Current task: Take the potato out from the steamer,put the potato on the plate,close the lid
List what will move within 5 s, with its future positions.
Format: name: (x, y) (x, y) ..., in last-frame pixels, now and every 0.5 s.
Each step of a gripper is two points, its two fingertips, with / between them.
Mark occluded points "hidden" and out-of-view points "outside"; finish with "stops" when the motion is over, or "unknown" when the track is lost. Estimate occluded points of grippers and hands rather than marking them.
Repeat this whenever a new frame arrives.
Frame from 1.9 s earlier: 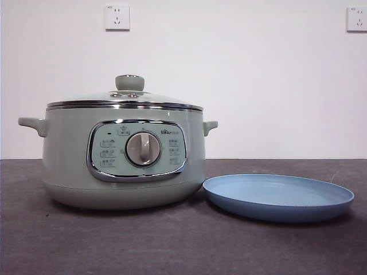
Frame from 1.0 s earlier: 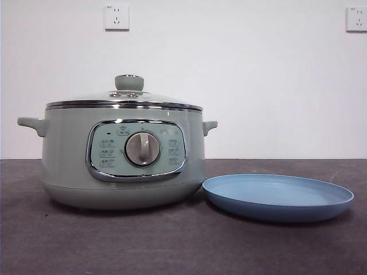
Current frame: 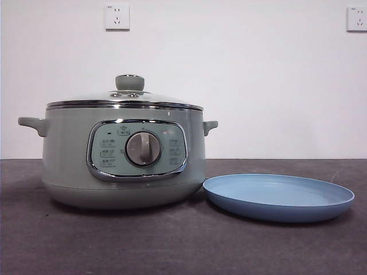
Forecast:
glass steamer lid: (125, 97) (125, 97) (125, 97) (125, 97) (125, 97) (125, 97) (126, 71) hidden hidden hidden hidden
left gripper: outside outside outside (105, 69)/(147, 56) (111, 85)/(149, 77) (118, 91)/(147, 88) (118, 56)/(146, 57) outside outside outside outside

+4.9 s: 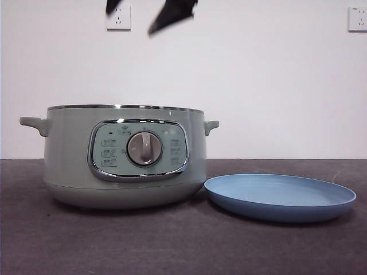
brown potato: hidden hidden hidden (145, 39) hidden (288, 34) (281, 145) (284, 182) (290, 185) stops
right gripper: (108, 15)/(150, 34) (108, 90)/(150, 99) (107, 137)/(146, 143) (123, 55)/(156, 57) outside (267, 35)/(300, 26) (259, 143)/(291, 139) (261, 179)/(294, 176) (262, 177)/(299, 174) (256, 123)/(300, 128) outside

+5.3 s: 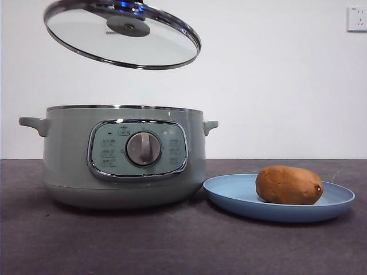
glass steamer lid: (123, 33) (132, 57) (133, 82) (127, 87) (126, 96) (123, 96) (121, 96) (123, 97) stops
left gripper: (116, 13)/(143, 15) (125, 38)/(152, 42) (129, 63)/(155, 64) (125, 70)/(150, 73) (122, 88)/(146, 87) (120, 88)/(144, 87) (117, 88)/(143, 86) (112, 91)/(144, 88) outside outside outside

